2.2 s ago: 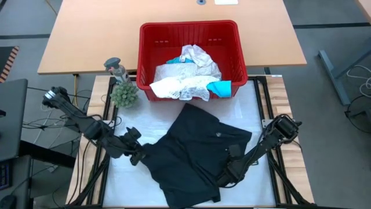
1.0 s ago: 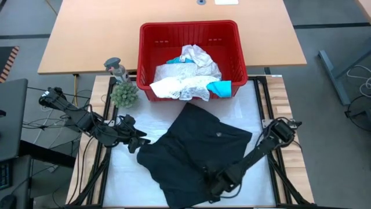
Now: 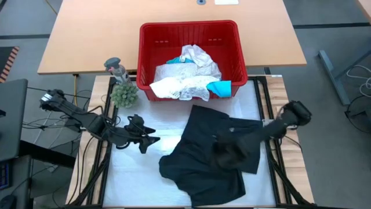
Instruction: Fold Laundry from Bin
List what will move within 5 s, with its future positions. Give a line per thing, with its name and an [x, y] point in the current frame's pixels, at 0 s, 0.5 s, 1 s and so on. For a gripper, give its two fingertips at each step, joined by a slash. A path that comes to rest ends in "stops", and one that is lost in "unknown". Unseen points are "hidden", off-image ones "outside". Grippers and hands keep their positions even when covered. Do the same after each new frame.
robot's left gripper: [156, 131]/[160, 138] [155, 132]/[159, 139] [155, 130]/[159, 137] [154, 134]/[158, 141] [151, 136]/[155, 144] [151, 134]/[155, 142] [151, 132]/[155, 139] [153, 134]/[158, 141] [166, 126]/[171, 132] [178, 125]/[185, 130] [182, 124]/[187, 128]
robot's right gripper: [214, 145]/[214, 144] [198, 144]/[199, 143] [225, 153]/[225, 153] [194, 142]/[197, 140] [185, 135]/[188, 133] [189, 136]/[191, 135] [170, 144]/[170, 144] [176, 157]/[176, 157] [206, 161]/[207, 161] [214, 172]/[214, 172] [215, 173]/[216, 173]

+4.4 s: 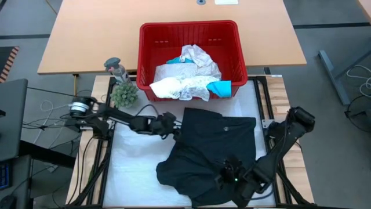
black shorts: [210, 158] [210, 158] [210, 158] [207, 157] [198, 154] [193, 151] stops
robot's left gripper: [177, 125]/[183, 130] [182, 124]/[188, 129] [185, 126]/[187, 127] [185, 131]/[185, 131] [166, 122]/[166, 122] [162, 120]/[163, 121] [153, 114]/[156, 118] [151, 116]/[154, 121] stops
robot's right gripper: [213, 171]/[213, 170] [215, 174]/[216, 173] [215, 174]/[216, 173] [216, 173]/[216, 173] [212, 165]/[212, 164] [198, 167]/[199, 165] [208, 199]/[207, 192] [203, 205]/[201, 199] [207, 205]/[205, 198] [208, 203]/[206, 196] [206, 198]/[206, 198]

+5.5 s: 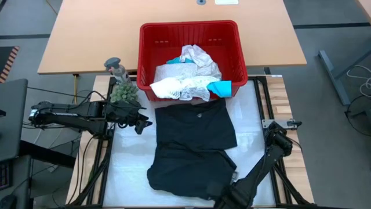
black shorts: [194, 151] [202, 153] [202, 153] [202, 153] [202, 153] [202, 153] [202, 153] [203, 154] [202, 155] stops
robot's left gripper: [149, 119]/[152, 123] [146, 124]/[150, 129] [147, 142]/[150, 146] [152, 170]/[157, 171] [165, 188]/[169, 187] [161, 188]/[166, 187] [166, 183]/[171, 183] [173, 188]/[173, 188] [168, 179]/[168, 179] [161, 169]/[161, 169] [162, 169]/[162, 169]
robot's right gripper: [223, 192]/[223, 191] [238, 189]/[240, 187] [233, 187]/[238, 180] [231, 186]/[236, 180] [229, 190]/[233, 183] [229, 196]/[232, 188] [228, 196]/[232, 189] [228, 196]/[231, 189] [224, 195]/[226, 189] [213, 196]/[215, 190] [221, 193]/[222, 192]

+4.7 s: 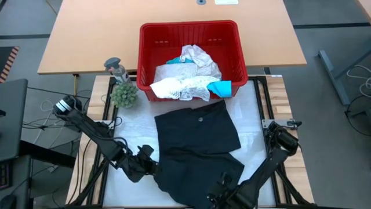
black shorts: [198, 156] [200, 155] [202, 154] [204, 154] [207, 156] [211, 158] stops
robot's left gripper: [161, 169]/[161, 169] [162, 169]/[162, 169] [163, 172]/[163, 172] [163, 179]/[163, 179] [160, 178]/[160, 186] [159, 165]/[162, 171] [161, 163]/[163, 167] [158, 165]/[160, 169] [148, 165]/[151, 168] stops
robot's right gripper: [209, 194]/[211, 191] [228, 194]/[229, 192] [244, 186]/[245, 185] [244, 185]/[245, 184] [246, 185]/[247, 183] [248, 185]/[249, 184] [233, 178]/[234, 176] [185, 163]/[186, 161] [167, 181]/[167, 178] [162, 190]/[161, 183] [182, 178]/[182, 172]

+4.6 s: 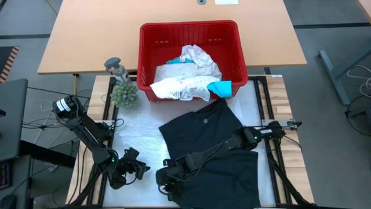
black shorts: [212, 158] [212, 158] [212, 158] [212, 158] [214, 157] [216, 156] [216, 156] [216, 156] [218, 156] [219, 152] [220, 145]
robot's left gripper: [147, 165]/[151, 168] [148, 164]/[151, 167] [149, 162]/[153, 165] [149, 161]/[153, 163] [151, 161]/[155, 163] [162, 155]/[165, 157] [165, 138]/[169, 138] [167, 140]/[172, 140] [178, 138]/[179, 138] [190, 133]/[190, 133] [201, 126]/[201, 126]
robot's right gripper: [164, 190]/[163, 184] [190, 173]/[190, 168] [174, 180]/[174, 174] [164, 187]/[165, 183] [186, 189]/[186, 184] [199, 173]/[200, 168] [192, 176]/[193, 171] [192, 178]/[194, 173] [192, 179]/[193, 174] [179, 184]/[180, 179] [199, 205]/[199, 199]

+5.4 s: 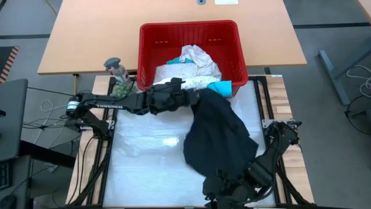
black shorts: [220, 139] [218, 140] [217, 141] [217, 141] [217, 141] [218, 141] [220, 140] [224, 143] [207, 152] [204, 154] [202, 157]
robot's left gripper: [204, 92]/[204, 92] [201, 131]/[202, 132] [180, 126]/[183, 134] [165, 143]/[172, 151] [167, 158]/[174, 156] [174, 156]/[178, 152] [182, 147]/[184, 146] [191, 158]/[191, 158] [177, 149]/[177, 149] [168, 162]/[170, 164] [163, 173]/[165, 175]
robot's right gripper: [207, 208]/[207, 202] [210, 202]/[211, 196] [220, 204]/[220, 198] [223, 204]/[224, 197] [223, 205]/[224, 198] [223, 207]/[224, 200] [223, 206]/[224, 200] [222, 205]/[224, 199] [216, 196]/[218, 190] [204, 197]/[205, 193] [209, 199]/[210, 197]

